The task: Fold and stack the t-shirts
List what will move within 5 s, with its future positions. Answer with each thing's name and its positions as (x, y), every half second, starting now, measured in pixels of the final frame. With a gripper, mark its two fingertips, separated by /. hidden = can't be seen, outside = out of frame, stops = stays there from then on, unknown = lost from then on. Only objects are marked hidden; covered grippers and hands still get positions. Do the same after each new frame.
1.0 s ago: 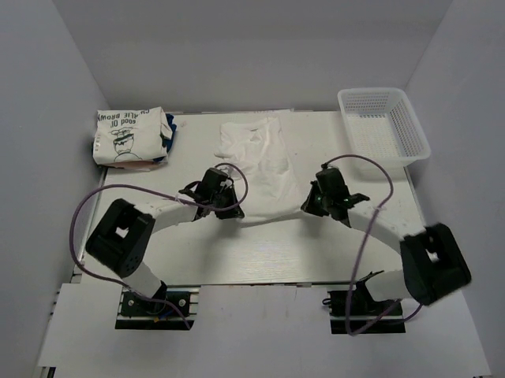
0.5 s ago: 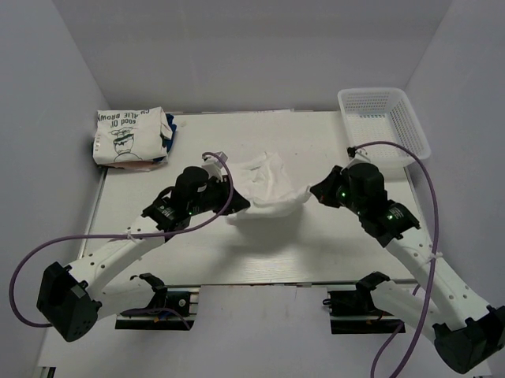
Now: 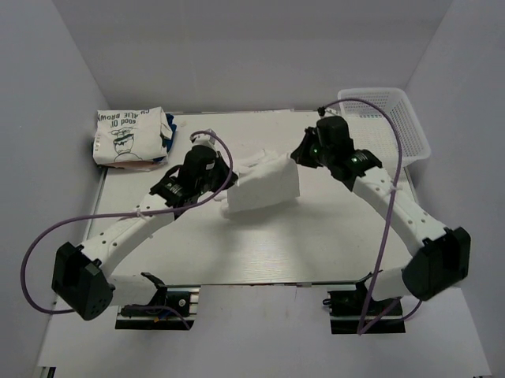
plain white t-shirt: (260, 181) (250, 172) (242, 168) (242, 168) (242, 168) (243, 168) (244, 168) (244, 168) (244, 168) (247, 166) (233, 159)
robot's left gripper: (235, 176)/(236, 176) (218, 155)/(218, 155) (206, 137)/(226, 127) (223, 147)/(242, 141) (222, 149)/(241, 144) (226, 168)/(244, 165) (220, 193)/(238, 188) (209, 166)/(230, 162) (206, 178)/(227, 173) (227, 168)/(227, 168) (211, 146)/(211, 146)
robot's right gripper: (293, 155)/(293, 155) (272, 135)/(272, 135) (259, 140)/(277, 144) (250, 155)/(267, 156) (253, 169)/(269, 172) (254, 160)/(271, 163) (258, 172)/(274, 177) (263, 161)/(281, 161) (276, 165)/(296, 164) (280, 166)/(301, 165) (294, 173)/(317, 173)

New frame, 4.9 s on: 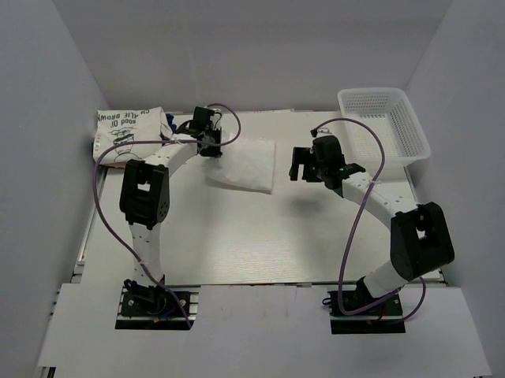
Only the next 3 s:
plain white t-shirt: (243, 164) (190, 138) (158, 122) (146, 130) (135, 134) stops
robot's left gripper: (218, 154)/(218, 154) (180, 114)/(181, 114) (146, 99)/(147, 99) (120, 114)/(121, 114) (95, 128)/(120, 125) (125, 143)/(147, 132) (162, 191)/(181, 185)
robot's right gripper: (291, 172)/(313, 173) (299, 172)/(322, 173) (298, 172)/(322, 173) (296, 170)/(319, 171) (294, 170)/(318, 172) (299, 171)/(322, 173) (308, 188)/(331, 192)

